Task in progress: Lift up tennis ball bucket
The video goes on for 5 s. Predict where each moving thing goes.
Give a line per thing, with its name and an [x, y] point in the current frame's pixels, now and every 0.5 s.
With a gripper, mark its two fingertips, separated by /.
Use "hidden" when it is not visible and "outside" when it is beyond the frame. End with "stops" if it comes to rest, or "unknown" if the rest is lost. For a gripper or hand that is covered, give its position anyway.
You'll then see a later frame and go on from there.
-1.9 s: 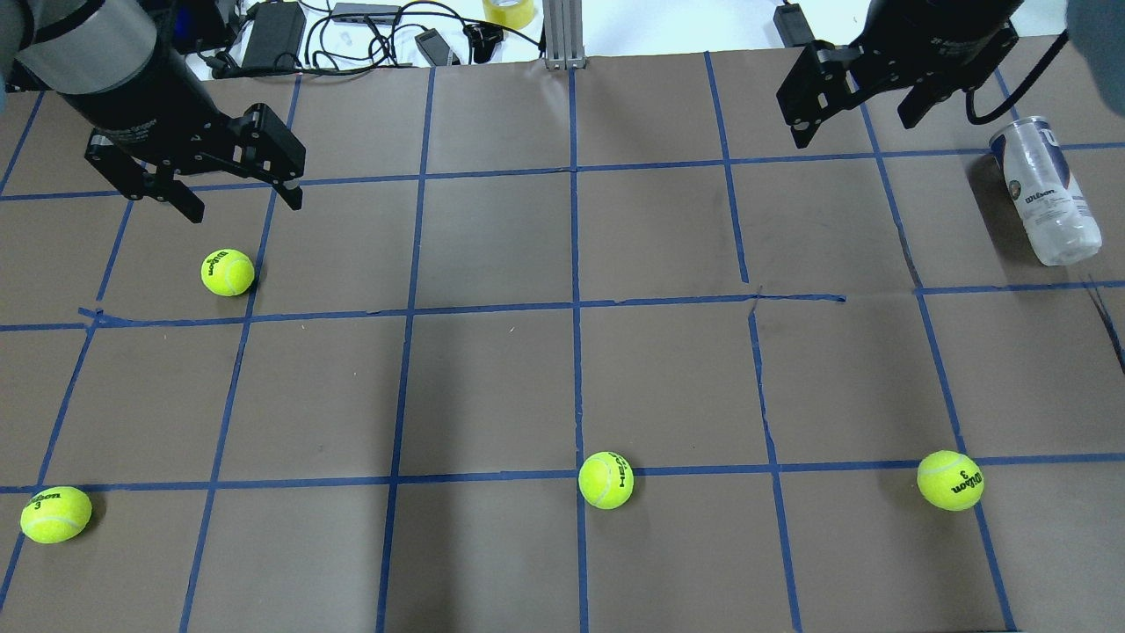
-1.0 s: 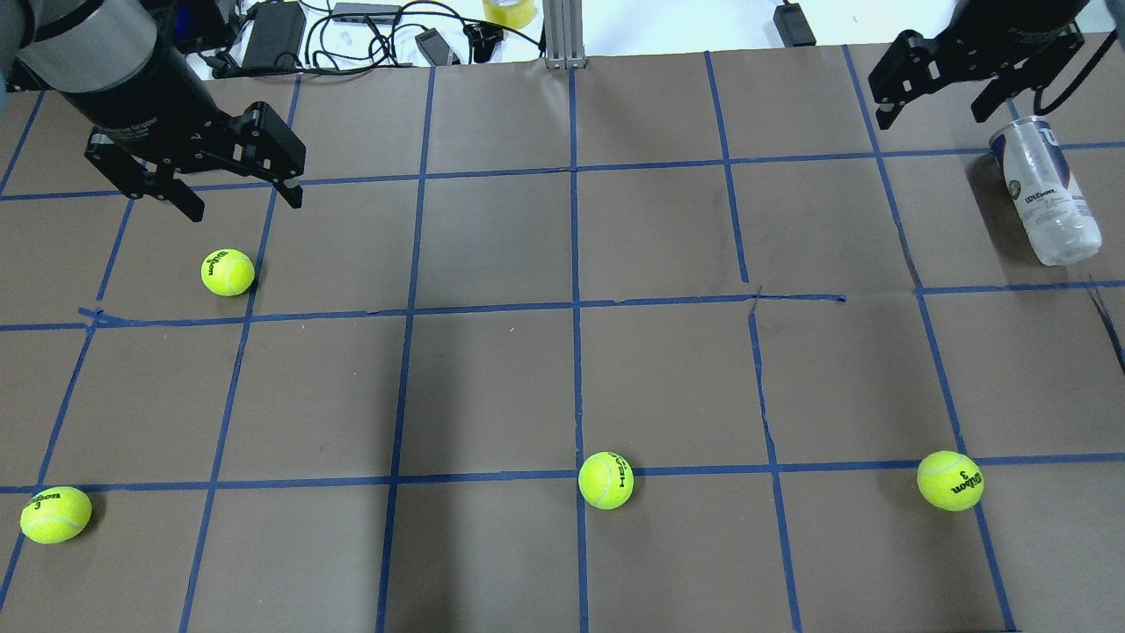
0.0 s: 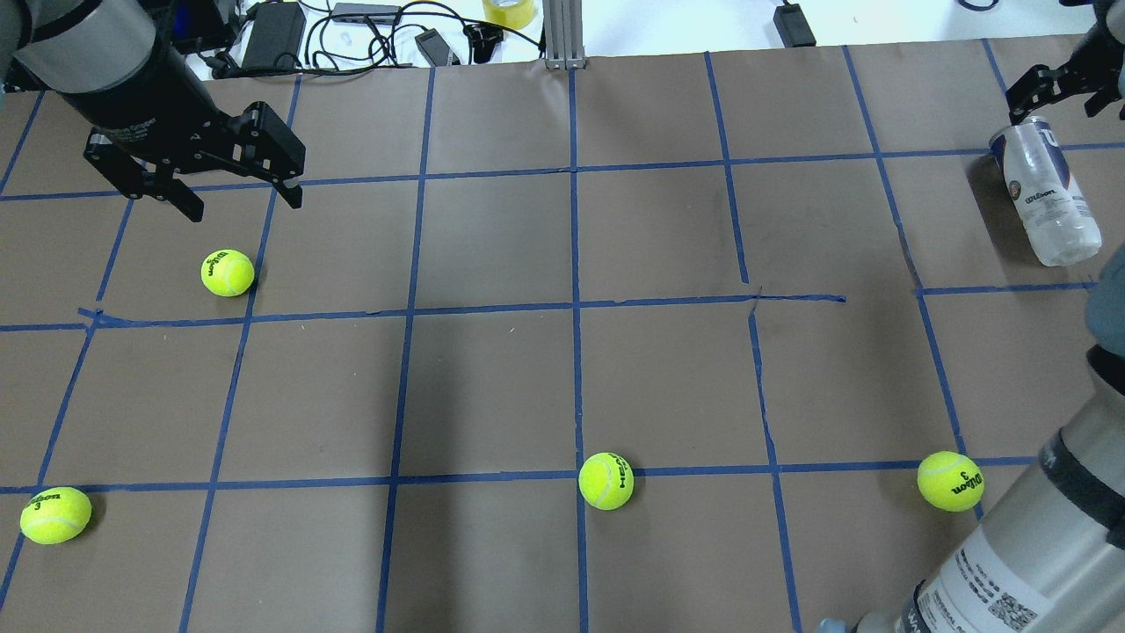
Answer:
clear tennis ball can: [1046, 190] [1046, 190] [1044, 192] [1041, 194] [1038, 197] [1034, 172] [917, 172] hidden hidden hidden hidden
robot's left gripper: [204, 213]/[296, 200] [204, 214]/[295, 201] [202, 215]/[294, 202] [199, 215]/[291, 203] [198, 216]/[290, 203] [197, 217]/[289, 205] [196, 217]/[289, 204] [180, 203]/[274, 191] [147, 185]/[244, 170] [103, 184]/[200, 165] [107, 190]/[203, 172]
robot's right gripper: [1021, 117]/[1091, 110] [1020, 133]/[1083, 126] [997, 142]/[1055, 137] [983, 148]/[1039, 144] [982, 149]/[1028, 145] [959, 114]/[1005, 102] [806, 134]/[846, 106] [653, 197]/[670, 152] [536, 238]/[536, 190] [481, 286]/[477, 239] [461, 299]/[457, 251]

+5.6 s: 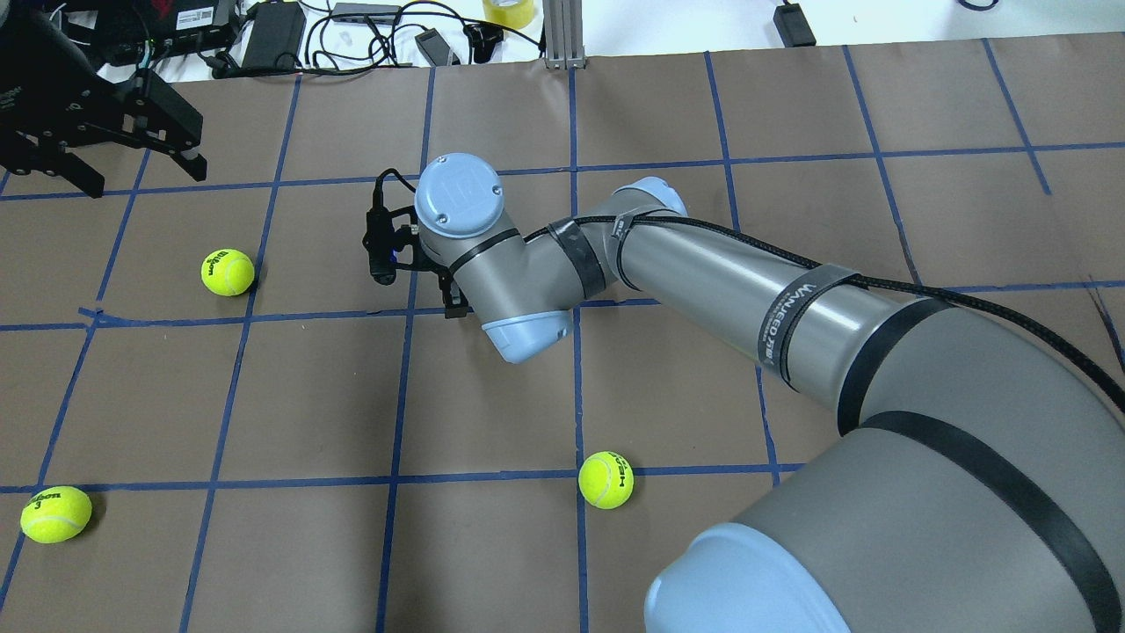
clear tennis ball can: hidden [519, 260] [519, 260] [519, 260] [519, 260] [519, 260] [519, 260] [521, 257] [487, 223] [420, 169] [423, 170]
robot's left gripper: [104, 189]/[200, 173] [99, 189]/[195, 175] [199, 201]/[275, 177] [318, 217]/[370, 186] [379, 234]/[422, 202] [423, 262]/[464, 233] [444, 272]/[482, 241] [461, 263]/[485, 244] [451, 201]/[460, 194] [409, 122]/[411, 121] [434, 136]/[437, 136]
robot's right gripper: [454, 298]/[450, 239] [482, 246]/[485, 181] [604, 169]/[626, 100] [732, 176]/[776, 111] [761, 188]/[823, 131] [767, 197]/[852, 159] [769, 190]/[870, 174] [785, 174]/[891, 177] [821, 168]/[929, 172] [842, 160]/[951, 167] [863, 161]/[974, 166]

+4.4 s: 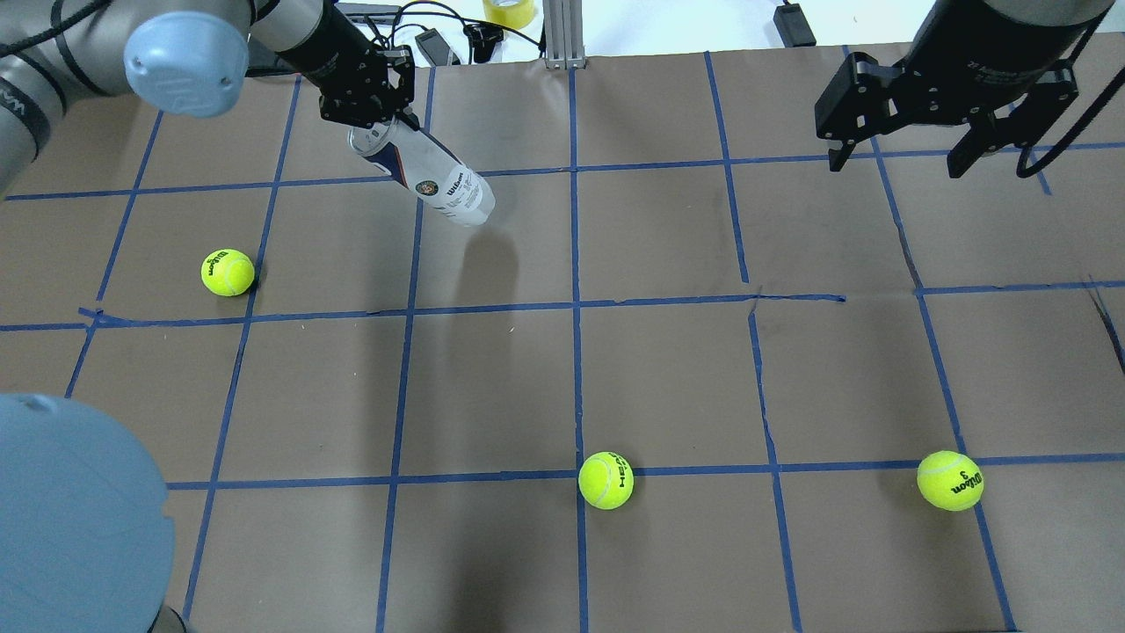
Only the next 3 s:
clear tennis ball can: [424, 171] [420, 169] [448, 177] [462, 184] stops
robot's left gripper: [410, 124]/[412, 123] [429, 133]/[432, 134] [469, 150]/[471, 151] [478, 161]/[484, 164] [455, 140]/[508, 156] [419, 95]/[494, 107] [279, 100]/[362, 96]
robot's right gripper: [840, 161]/[948, 168] [861, 160]/[972, 166] [849, 179]/[961, 182] [793, 180]/[900, 181] [779, 111]/[881, 111] [779, 61]/[881, 60] [779, 111]/[879, 106]

